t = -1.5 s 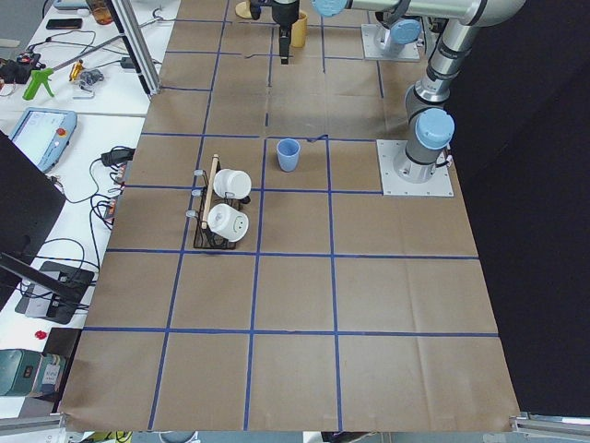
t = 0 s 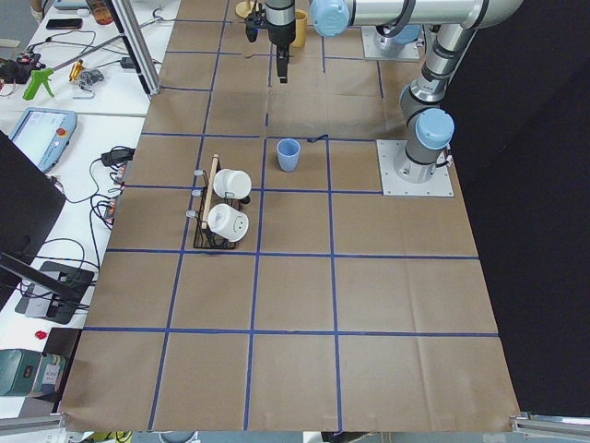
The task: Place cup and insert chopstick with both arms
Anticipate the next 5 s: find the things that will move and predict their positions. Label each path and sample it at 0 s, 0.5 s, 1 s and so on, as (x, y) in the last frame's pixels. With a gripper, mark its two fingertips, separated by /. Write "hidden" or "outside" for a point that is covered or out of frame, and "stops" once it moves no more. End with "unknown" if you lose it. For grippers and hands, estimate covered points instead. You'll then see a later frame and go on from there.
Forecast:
blue cup: (289, 155) (289, 155) (289, 155) (289, 155) (287, 149) (282, 131) (278, 112) (275, 94) (271, 82) stops
right gripper: (283, 83)/(283, 79) (284, 110)/(284, 106) (286, 126)/(285, 122) (287, 138)/(287, 133) (286, 139)/(286, 134) (282, 120)/(282, 117) (279, 101)/(279, 99) (276, 83)/(276, 80) (273, 71)/(274, 69) (270, 72)/(273, 69) (270, 65)/(273, 63)

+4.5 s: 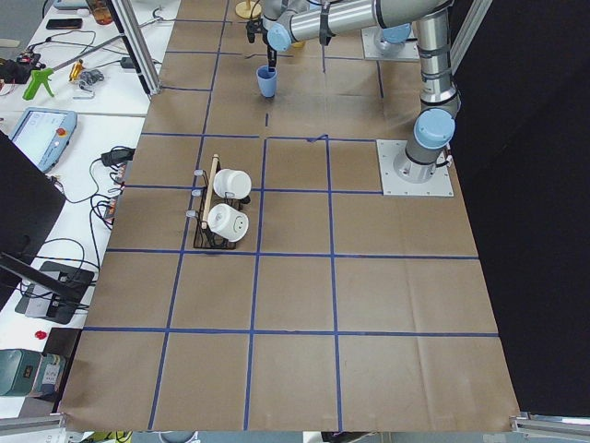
pink chopstick: hidden hidden hidden hidden (266, 39) (264, 49) (261, 56) (259, 64) stops
right gripper: (270, 72)/(273, 69) (270, 65)/(273, 63) (272, 62)/(275, 59) (279, 64)/(280, 61) (285, 66)/(285, 62) stops
left gripper: outside outside outside outside (258, 18)/(260, 18) (254, 26)/(255, 25) (252, 36)/(253, 33) (250, 46)/(251, 41) outside outside outside

